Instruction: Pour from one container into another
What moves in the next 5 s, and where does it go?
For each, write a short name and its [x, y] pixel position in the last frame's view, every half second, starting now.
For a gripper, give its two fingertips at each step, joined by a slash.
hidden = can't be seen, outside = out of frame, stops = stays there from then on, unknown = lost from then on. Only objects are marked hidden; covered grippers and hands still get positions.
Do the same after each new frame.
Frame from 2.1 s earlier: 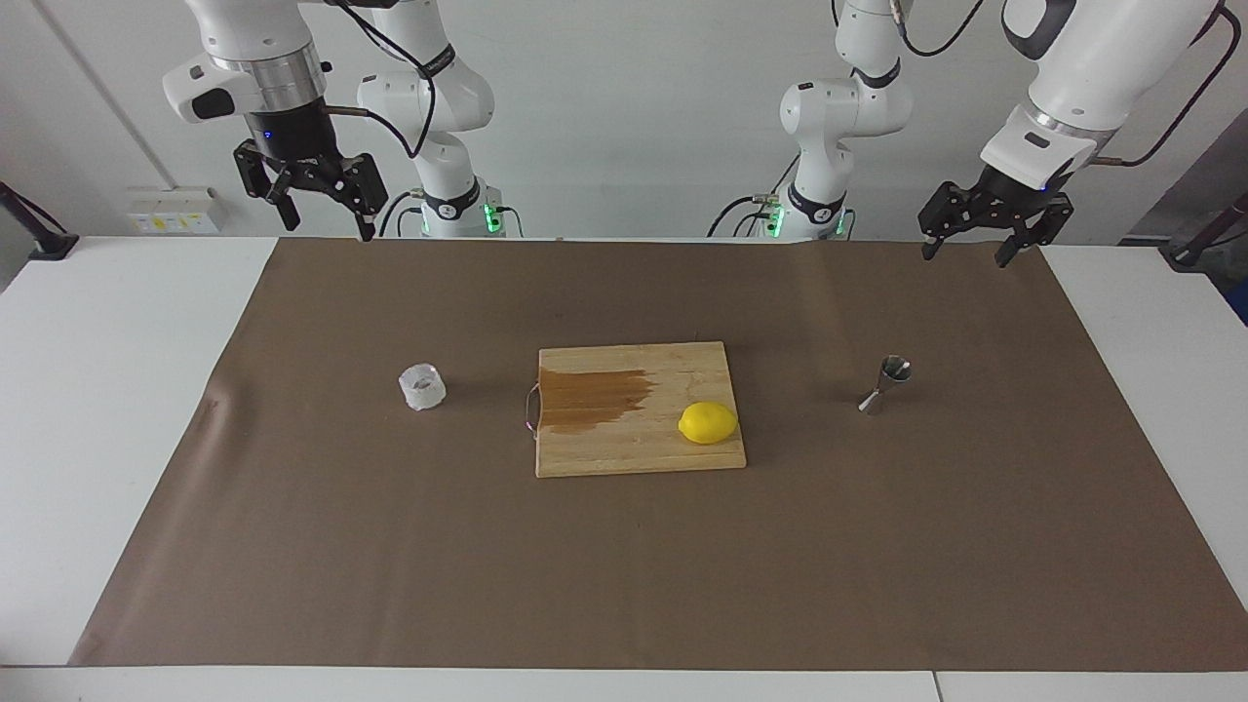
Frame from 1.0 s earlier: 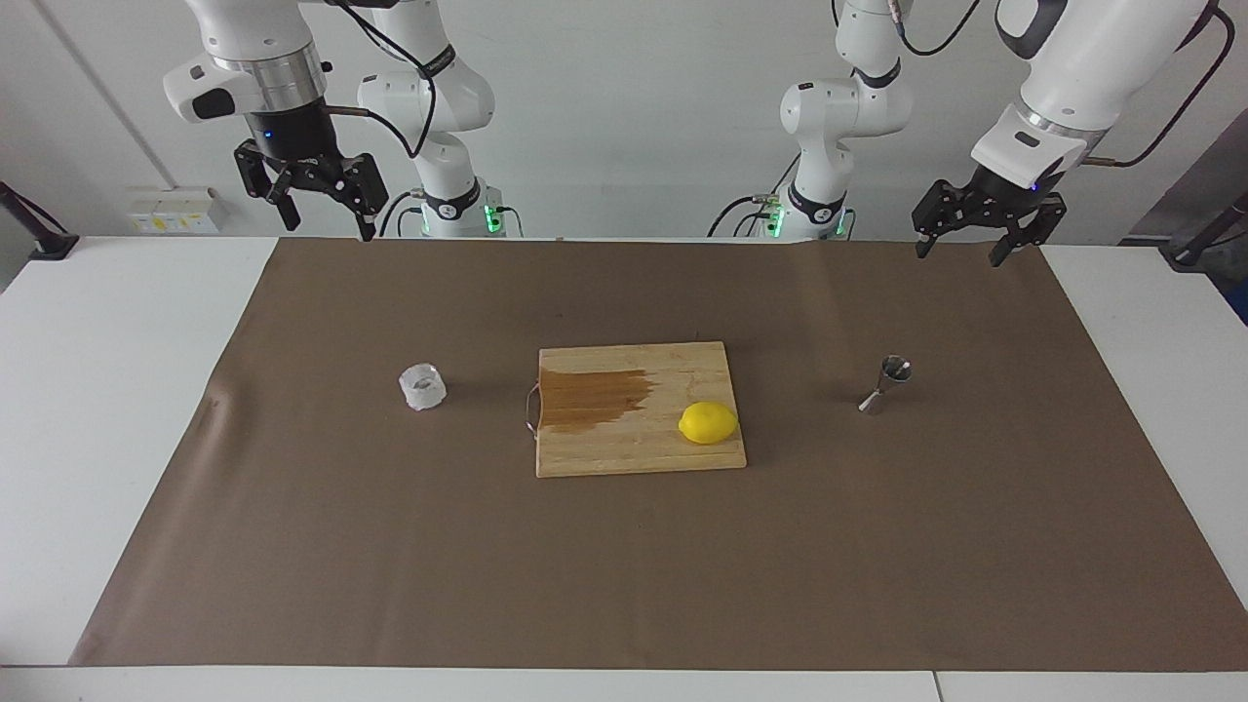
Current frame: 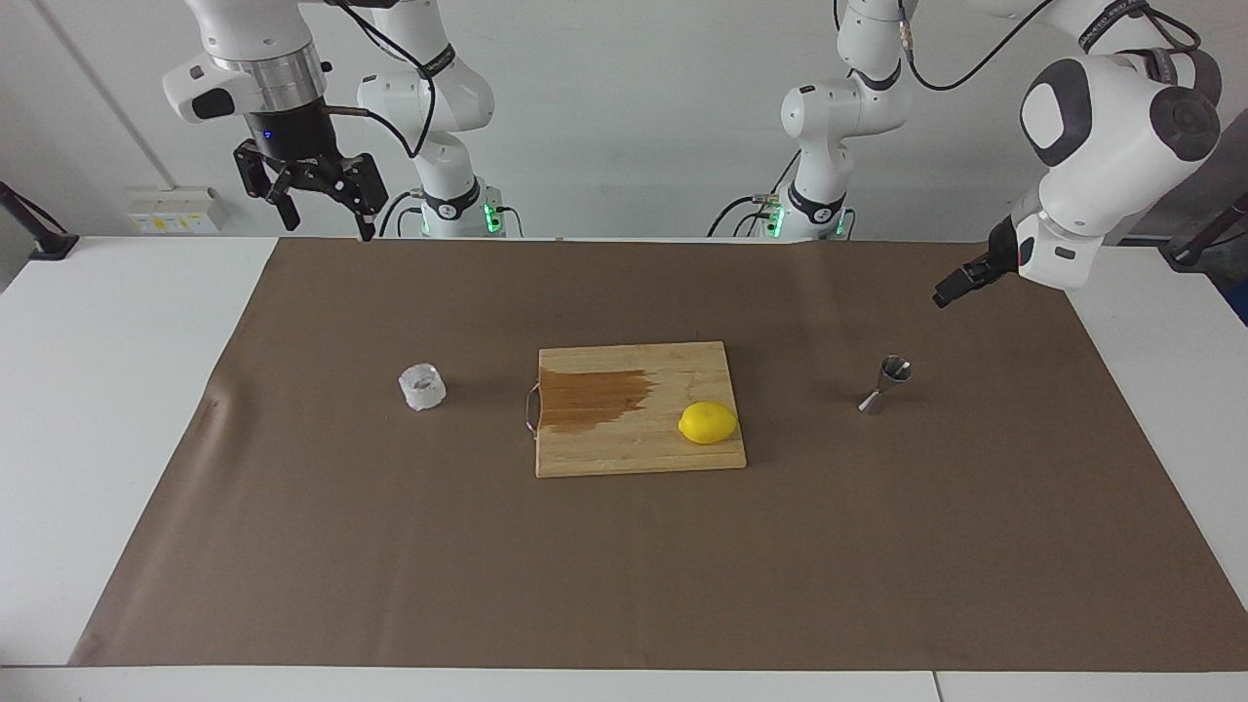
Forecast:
robot's left gripper: [943, 301]/[988, 279] [942, 344]/[935, 302] [940, 365]/[901, 324] [929, 374]/[885, 337] [927, 382]/[882, 346] [924, 384]/[879, 349] [921, 387]/[875, 352] [915, 387]/[875, 357] [909, 386]/[882, 366] stops

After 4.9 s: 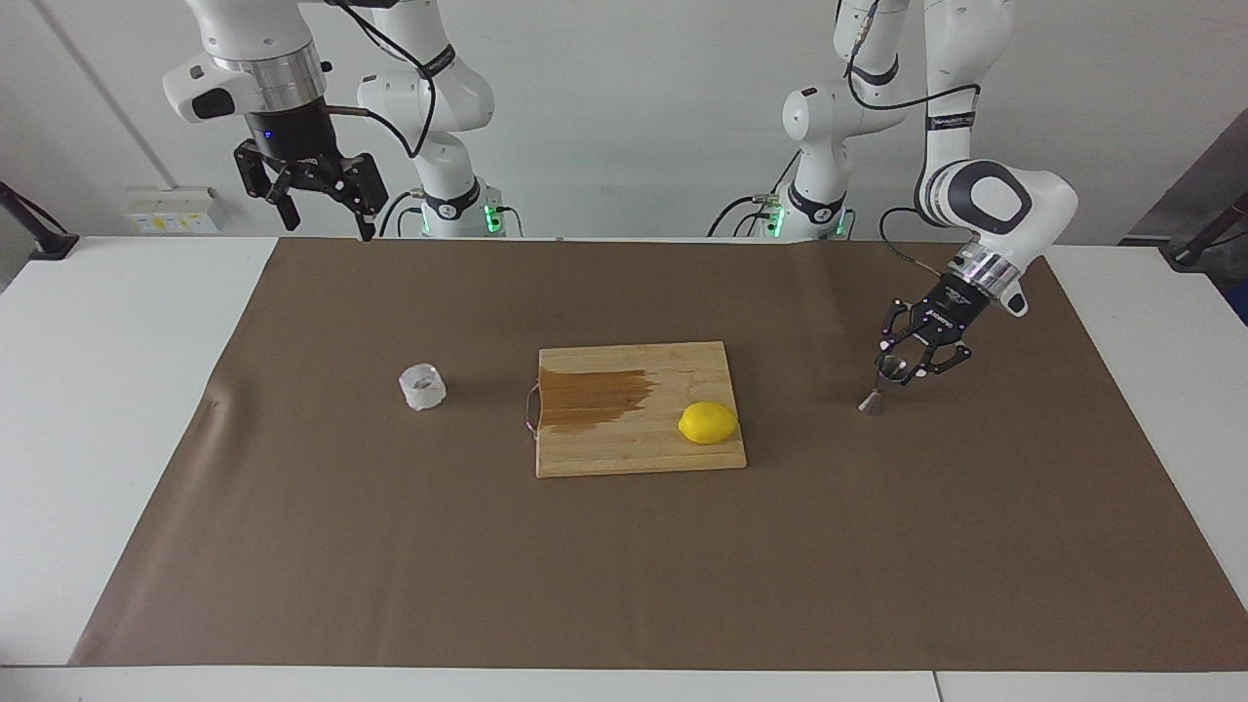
metal jigger: [885, 384] [884, 383] [874, 381] [826, 373] [713, 358] [609, 340] [582, 362] [576, 373] stops
robot's left gripper: [906, 386]/[883, 368] [910, 386]/[886, 369] [910, 383]/[886, 363] [852, 375]/[830, 352] [731, 353]/[706, 332] [622, 337]/[599, 318] [597, 364]/[576, 346] [586, 374]/[565, 357] [584, 379]/[563, 362] [604, 376]/[560, 343] [614, 359]/[572, 325]

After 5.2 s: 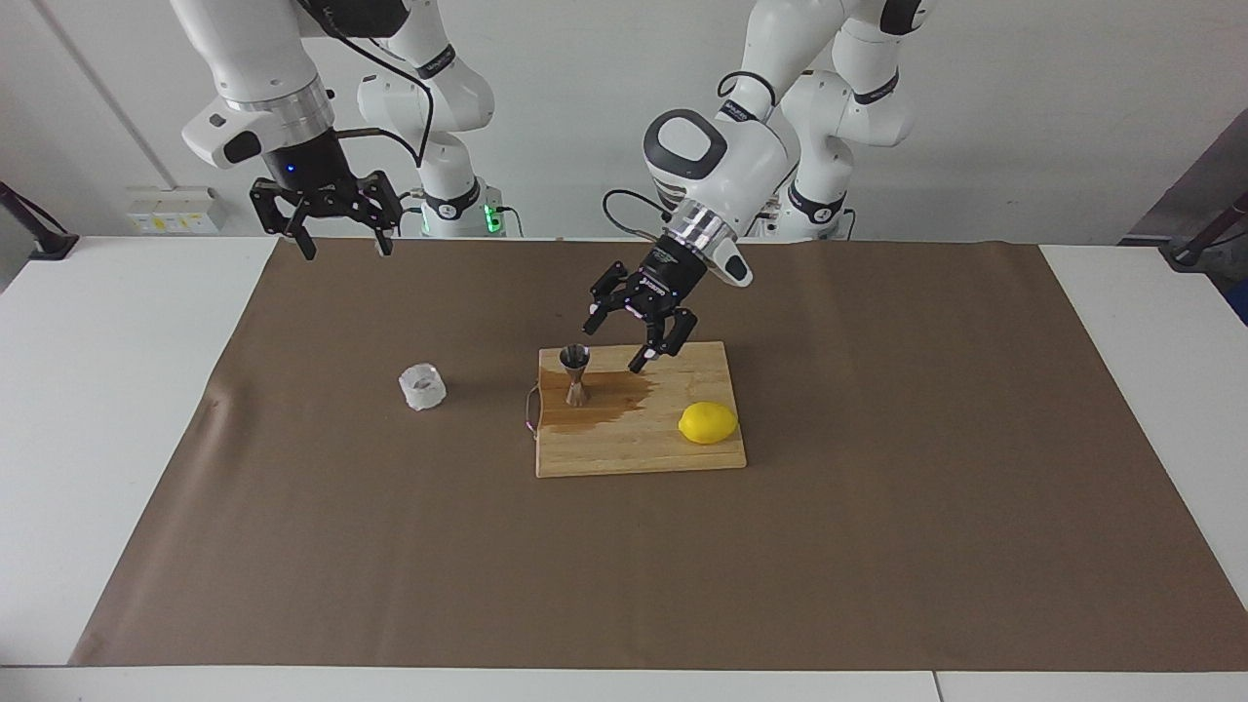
small translucent white cup: [421, 386] [421, 386] [421, 386] [421, 386] [421, 386] [421, 386] [421, 386] [436, 391] [468, 390] [504, 383] [525, 373]
robot's left gripper: [635, 370]/[591, 335] [710, 353]/[653, 325] [777, 385]/[726, 357] [778, 392]/[776, 368] [817, 383]/[856, 366] [877, 340]/[938, 339] [929, 312]/[995, 316] [932, 303]/[997, 305] [943, 284]/[1010, 286] [937, 269]/[1004, 272] [940, 259]/[1007, 261]
robot's right gripper: [315, 257]/[386, 252] [326, 316]/[384, 283] [346, 361]/[376, 318] [371, 400]/[387, 355] [399, 409]/[412, 365] [406, 410]/[419, 367] [413, 410]/[424, 373] [424, 407]/[431, 385] [476, 404]/[483, 382] [503, 398]/[509, 376] [517, 386]/[522, 364]

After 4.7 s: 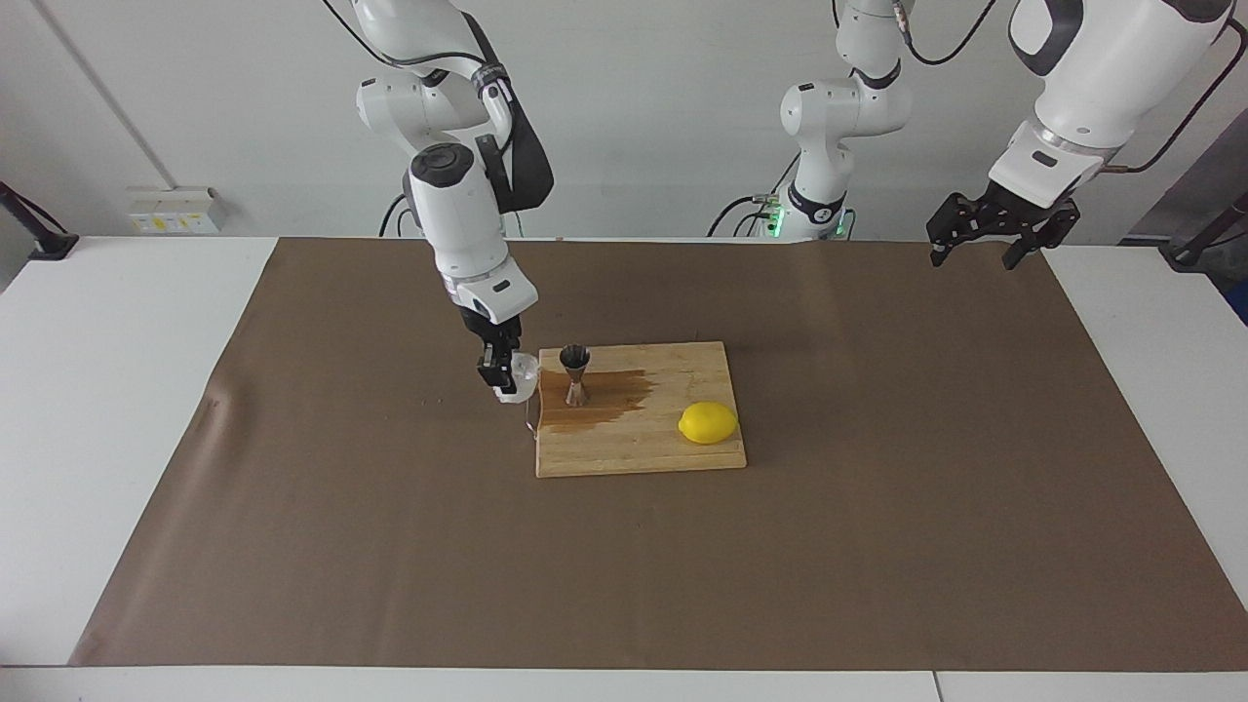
small translucent white cup: [517, 378] [532, 369] [542, 363] [540, 354] [538, 349] [539, 347] [545, 350] [549, 351] [549, 351] [540, 352] [517, 352]
robot's right gripper: [510, 393]/[516, 370] [528, 382]/[532, 361] [543, 375]/[541, 356] [543, 364]/[537, 347] [544, 357]/[535, 342] [548, 356]/[535, 342] [551, 359]/[537, 345] [557, 358]/[543, 346] [556, 359]/[542, 346] [547, 361]/[538, 346] [517, 362]/[516, 345]

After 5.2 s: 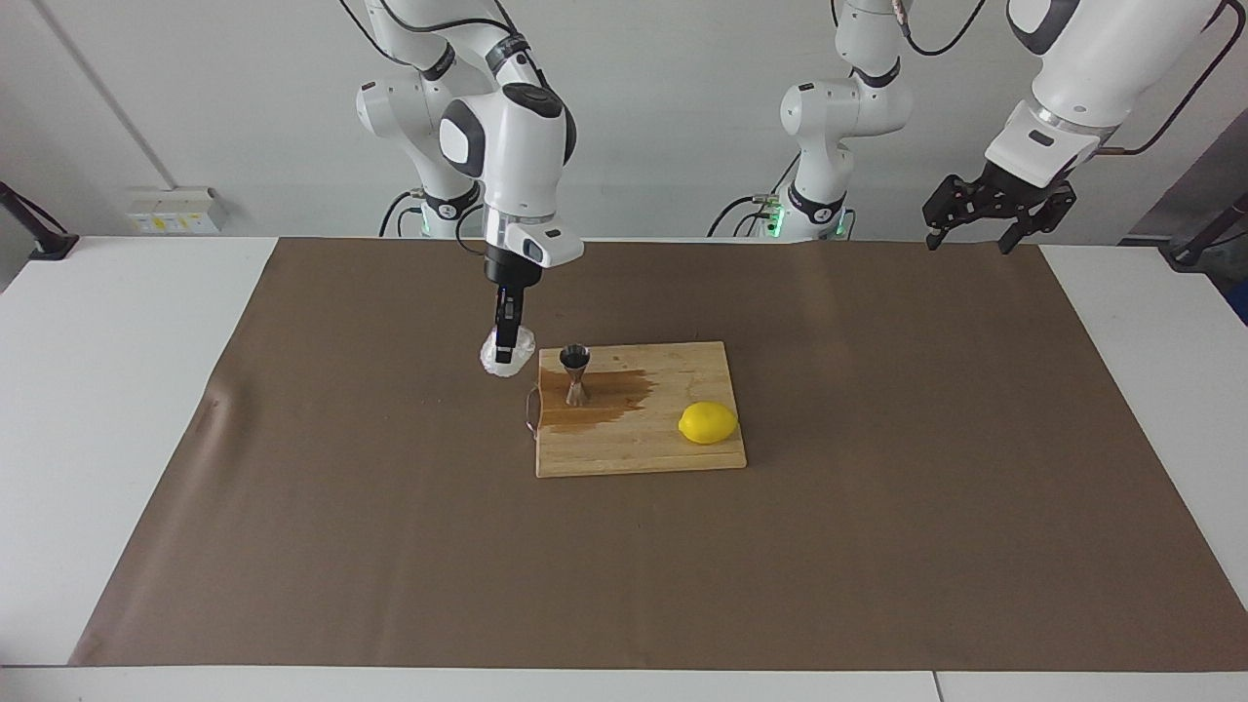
small translucent white cup: [507, 351] [457, 355] [416, 361] [398, 372] [401, 384] stops
robot's right gripper: [503, 362]/[505, 344] [453, 370]/[458, 348] [410, 373]/[417, 349] [396, 388]/[402, 365] [398, 402]/[402, 380] [395, 407]/[400, 377] [407, 405]/[409, 365] [401, 373]/[400, 335] [379, 346]/[405, 304] [352, 319]/[411, 281] [358, 301]/[428, 269]

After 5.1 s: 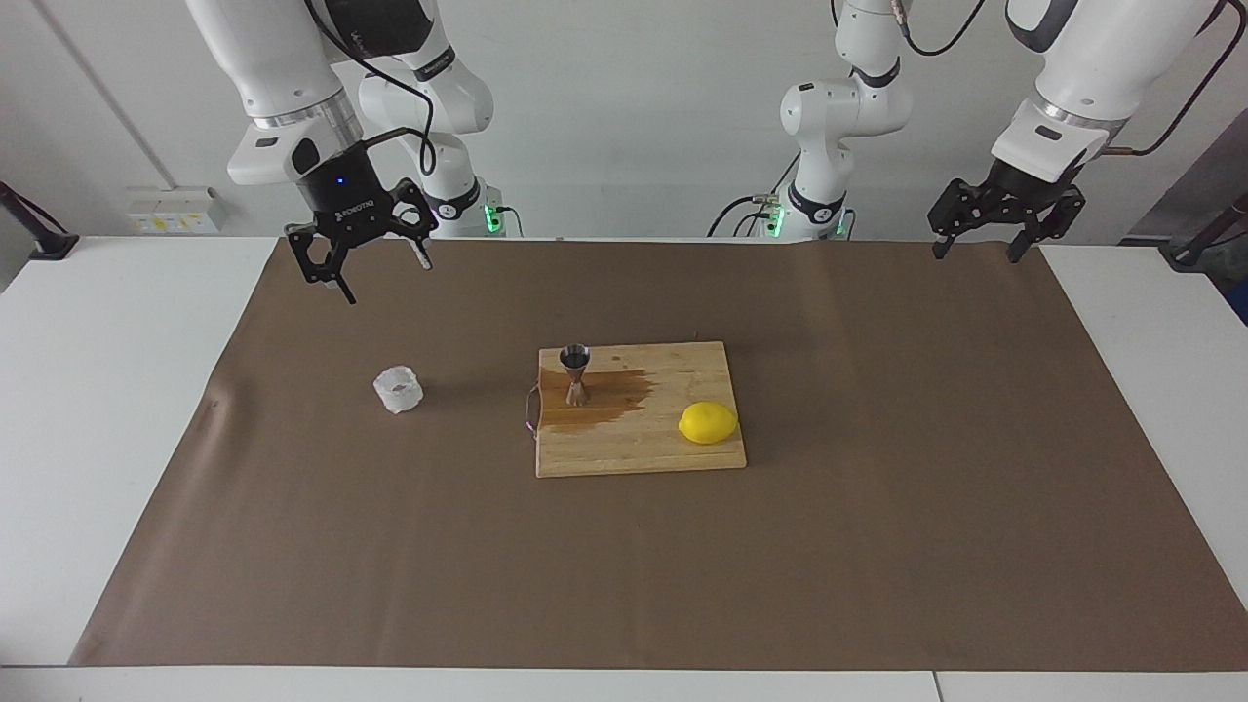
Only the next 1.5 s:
robot's right gripper: [356, 299]/[426, 268] [324, 283]/[401, 267] [353, 279]/[426, 276] [351, 265]/[423, 263]

